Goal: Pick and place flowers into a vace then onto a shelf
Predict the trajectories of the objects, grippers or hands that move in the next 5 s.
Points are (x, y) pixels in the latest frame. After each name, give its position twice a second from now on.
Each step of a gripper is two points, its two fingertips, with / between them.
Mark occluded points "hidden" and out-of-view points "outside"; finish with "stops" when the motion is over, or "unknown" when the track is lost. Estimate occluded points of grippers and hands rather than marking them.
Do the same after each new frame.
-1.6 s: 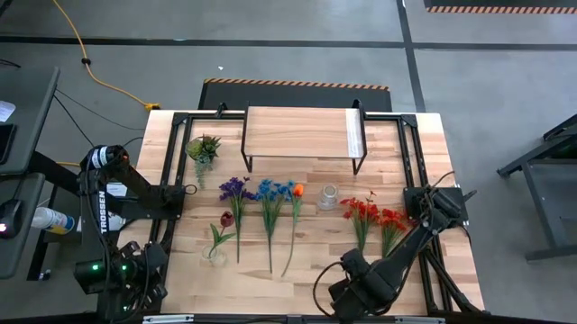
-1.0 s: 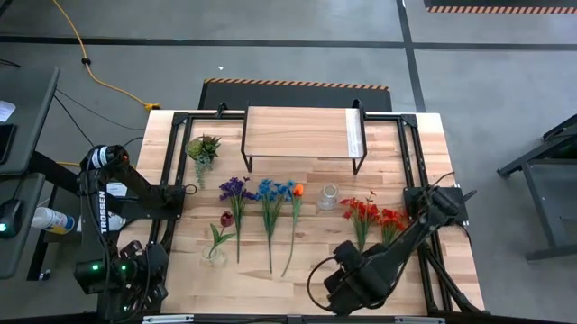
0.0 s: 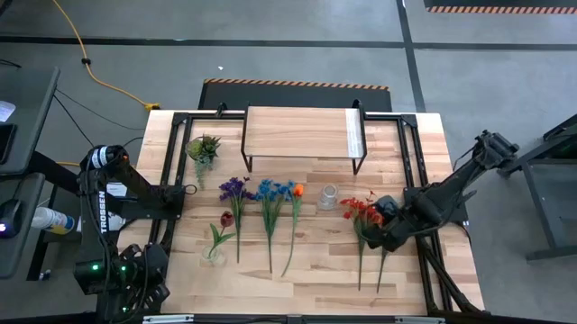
red flower bunch: (390, 236) (390, 236) (390, 236) (390, 236) (390, 236) (390, 236) (390, 236) (390, 236) (388, 235) (381, 234) (370, 233)
red flower bunch: (361, 229) (361, 229) (361, 229) (361, 229) (361, 229) (361, 229) (361, 229) (361, 229) (360, 229) (354, 230) (341, 237)
robot's right gripper: (372, 236)/(384, 231) (372, 246)/(384, 241) (380, 261)/(393, 255) (380, 261)/(393, 255) (378, 264)/(390, 258) (378, 264)/(387, 260) (376, 262)/(384, 259) (374, 262)/(381, 258) (370, 263)/(376, 260) (371, 263)/(374, 262) (375, 264)/(376, 264)

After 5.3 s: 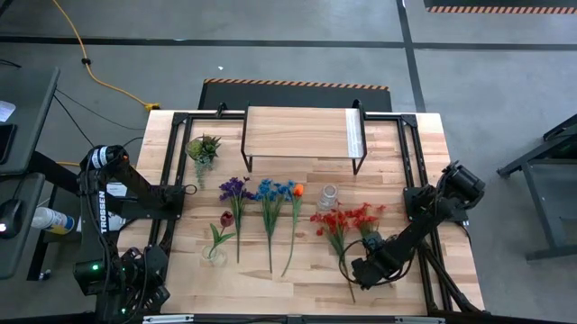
red flower bunch: (368, 232) (370, 229) (365, 223) (328, 207) (294, 193) (280, 201) (253, 222) (227, 241) (223, 239) (222, 235) (223, 234)
robot's left gripper: (158, 278)/(163, 286) (158, 278)/(163, 285) (158, 277)/(163, 286) (158, 279)/(163, 287) (163, 278)/(168, 286) (170, 280)/(174, 288) (182, 288)/(183, 297) (191, 286)/(189, 297) (204, 273)/(201, 286) (225, 272)/(221, 286) (231, 270)/(227, 284)
robot's right gripper: (382, 261)/(382, 261) (396, 261)/(396, 261) (382, 255)/(383, 255) (339, 239)/(339, 239) (301, 230)/(301, 230) (290, 233)/(290, 233) (259, 262)/(259, 262) (239, 285)/(239, 285) (232, 277)/(232, 277) stops

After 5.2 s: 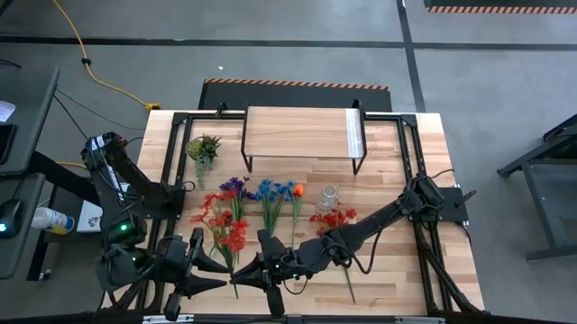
red flower bunch: (224, 234) (226, 245) (220, 248) (215, 249) (213, 249) (211, 248) (201, 248) (179, 250) (158, 252) (154, 247) (162, 237)
robot's left gripper: (231, 270)/(228, 285) (239, 267)/(236, 280) (241, 270)/(239, 279) (239, 276)/(238, 280) (239, 278)/(238, 281) (239, 277)/(238, 280) (237, 271)/(236, 274) (209, 268)/(208, 271) (187, 271)/(186, 274) (194, 264)/(193, 267) (195, 245)/(195, 248)
robot's right gripper: (232, 281)/(232, 281) (232, 283)/(232, 283) (232, 283)/(232, 283) (233, 286)/(233, 283) (237, 302)/(235, 293) (243, 312)/(239, 299) (246, 313)/(244, 300) (250, 313)/(248, 300) (250, 310)/(248, 296) (247, 304)/(246, 291) (244, 297)/(244, 284)

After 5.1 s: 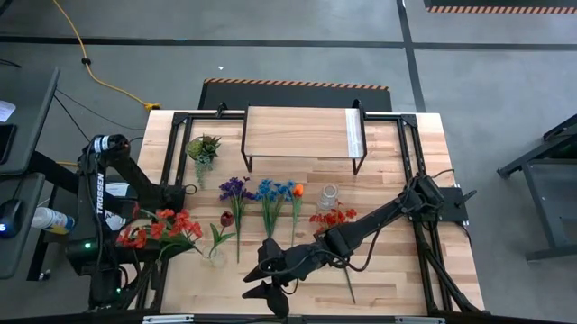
red flower bunch: (163, 235) (168, 238) (179, 240) (187, 244) (200, 243) (207, 241) stops
robot's left gripper: (195, 244)/(195, 246) (200, 244)/(201, 247) (205, 241)/(206, 244) (207, 248)/(208, 250) (204, 245)/(208, 254) (197, 247)/(202, 258) (187, 259)/(190, 271) (171, 267)/(175, 279) stops
robot's right gripper: (244, 296)/(244, 283) (242, 292)/(242, 279) (242, 294)/(243, 281) (243, 294)/(243, 282) (243, 294)/(243, 282) (243, 294)/(243, 282) (264, 294)/(266, 284) (317, 290)/(321, 278) (345, 278)/(353, 268) (354, 268)/(363, 259) (343, 259)/(352, 252)

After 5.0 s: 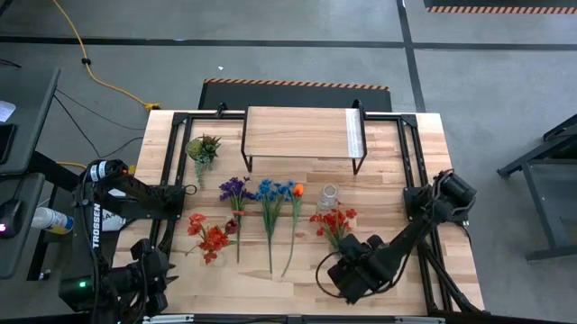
red flower bunch: (336, 240) (336, 240) (336, 240) (336, 240) (337, 245) (322, 236) (304, 222) (283, 214) (254, 225) (224, 237) (222, 239)
robot's left gripper: (172, 267)/(176, 279) (172, 267)/(175, 279) (172, 267)/(175, 279) (173, 266)/(177, 278) (173, 267)/(177, 279) (173, 267)/(177, 279) (174, 270)/(178, 282) (182, 276)/(185, 288) (180, 282)/(177, 301) (186, 280)/(183, 299) (214, 267)/(213, 285)
robot's right gripper: (343, 259)/(352, 252) (343, 258)/(352, 253) (338, 259)/(346, 254) (338, 258)/(346, 254) (344, 262)/(345, 262) (344, 278)/(345, 277) (305, 251)/(305, 251) (277, 241)/(277, 241) (236, 254)/(236, 254) (219, 264)/(219, 264) (218, 264)/(218, 264)

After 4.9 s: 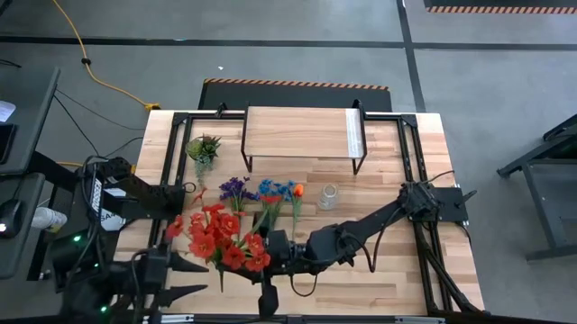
red flower bunch: (223, 238) (221, 243) (219, 244) (217, 244) (216, 244) (215, 245) (215, 249) (217, 256) (212, 258) (170, 272) (141, 264)
robot's left gripper: (211, 269)/(209, 287) (224, 260)/(224, 277) (224, 260)/(224, 278) (227, 259)/(227, 276) (235, 259)/(235, 272) (231, 268)/(231, 271) (230, 269)/(230, 273) (230, 270)/(230, 274) (225, 273)/(225, 277) (197, 287)/(196, 291) (182, 274)/(181, 277)
robot's right gripper: (218, 264)/(218, 264) (218, 265)/(218, 265) (218, 266)/(218, 266) (218, 262)/(218, 262) (219, 263)/(219, 263) (220, 263)/(220, 263) (220, 266)/(220, 263) (221, 285)/(220, 271) (225, 297)/(223, 278) (227, 295)/(225, 277) (224, 286)/(223, 268)

